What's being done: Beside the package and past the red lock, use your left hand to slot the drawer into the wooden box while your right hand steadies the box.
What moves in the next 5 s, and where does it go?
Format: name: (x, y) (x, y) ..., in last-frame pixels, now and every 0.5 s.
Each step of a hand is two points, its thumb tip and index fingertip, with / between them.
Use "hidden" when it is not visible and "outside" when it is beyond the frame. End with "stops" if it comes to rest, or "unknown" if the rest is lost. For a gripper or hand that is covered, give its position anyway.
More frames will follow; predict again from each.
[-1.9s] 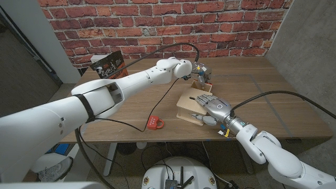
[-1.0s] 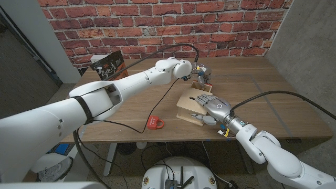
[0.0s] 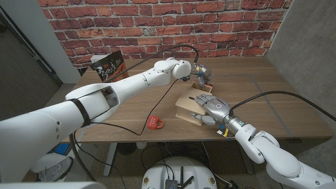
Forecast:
left hand: (203, 88)/(207, 86) (203, 88)/(207, 86) (203, 88)/(207, 86) (203, 88)/(207, 85) (204, 86)/(207, 83) (205, 78)/(208, 79) (206, 75)/(210, 78) (208, 75)/(211, 78) (205, 76)/(210, 78) stops

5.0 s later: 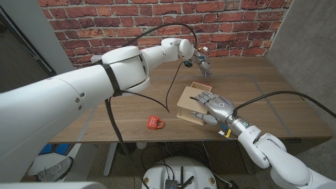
left hand: (203, 76)/(208, 78) (203, 78)/(208, 80) (204, 79)/(208, 82) stops
right hand: (191, 113)/(195, 97) (191, 114)/(195, 99) (191, 116)/(194, 100) (190, 118)/(193, 102) stops

